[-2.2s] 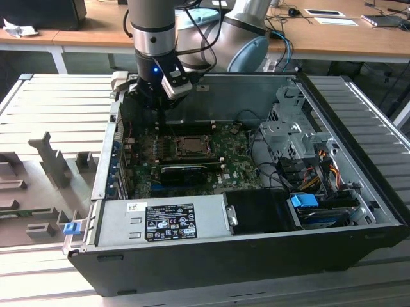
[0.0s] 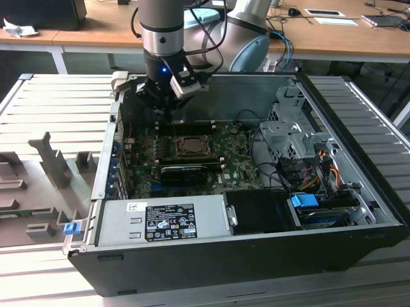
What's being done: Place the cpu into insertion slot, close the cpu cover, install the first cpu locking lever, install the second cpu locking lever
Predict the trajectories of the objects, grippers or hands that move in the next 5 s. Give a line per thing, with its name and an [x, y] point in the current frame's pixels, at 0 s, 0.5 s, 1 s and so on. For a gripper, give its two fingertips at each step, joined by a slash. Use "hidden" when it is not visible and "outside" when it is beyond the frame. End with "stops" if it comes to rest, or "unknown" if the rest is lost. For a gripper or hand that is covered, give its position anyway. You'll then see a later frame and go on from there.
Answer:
first metal cpu locking lever: [175, 130] [175, 130] [175, 129] [176, 129] [176, 129] [176, 129] [183, 130] [189, 130] stops
gripper: [168, 126]/[168, 126] [169, 126]/[168, 126] [170, 126]/[169, 126] [170, 126]/[170, 126] [171, 126]/[171, 126] [172, 126]/[172, 126] [174, 126]/[173, 126] [174, 126]/[174, 126] [177, 126]/[176, 126] [178, 127]/[178, 127] [180, 129]/[180, 129]

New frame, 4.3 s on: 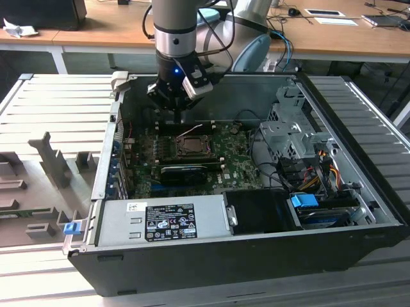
gripper: [178, 126]/[178, 126] [179, 128]/[178, 128] [181, 130]/[181, 130] [181, 131]/[181, 131] [182, 132]/[181, 132] [184, 133]/[184, 133] [186, 133]/[185, 133] [189, 134]/[189, 134] [193, 135]/[193, 135] [196, 137]/[195, 137] [198, 137]/[198, 137]

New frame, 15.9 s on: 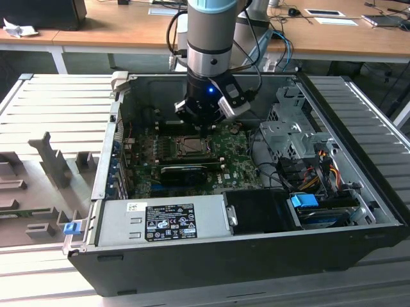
gripper: [204, 142]/[204, 142] [205, 145]/[204, 145] [205, 147]/[205, 147] [205, 151]/[205, 151] [206, 154]/[205, 154] [200, 152]/[200, 152] [192, 155]/[191, 155] [187, 157]/[187, 157] [186, 160]/[186, 160] [184, 158]/[183, 158] [182, 160]/[182, 160]

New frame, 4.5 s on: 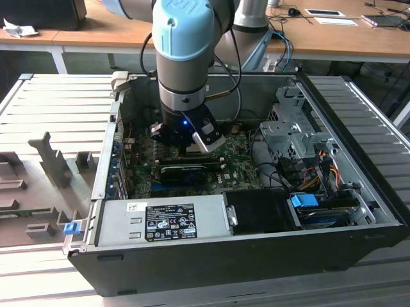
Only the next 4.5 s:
gripper: [184, 158]/[183, 158] [182, 160]/[182, 160] [181, 161]/[181, 161] [179, 162]/[178, 162] [178, 164]/[178, 164] [178, 164]/[178, 164] [178, 164]/[178, 164] [178, 163]/[178, 163] [176, 163]/[176, 163] [176, 161]/[175, 161]

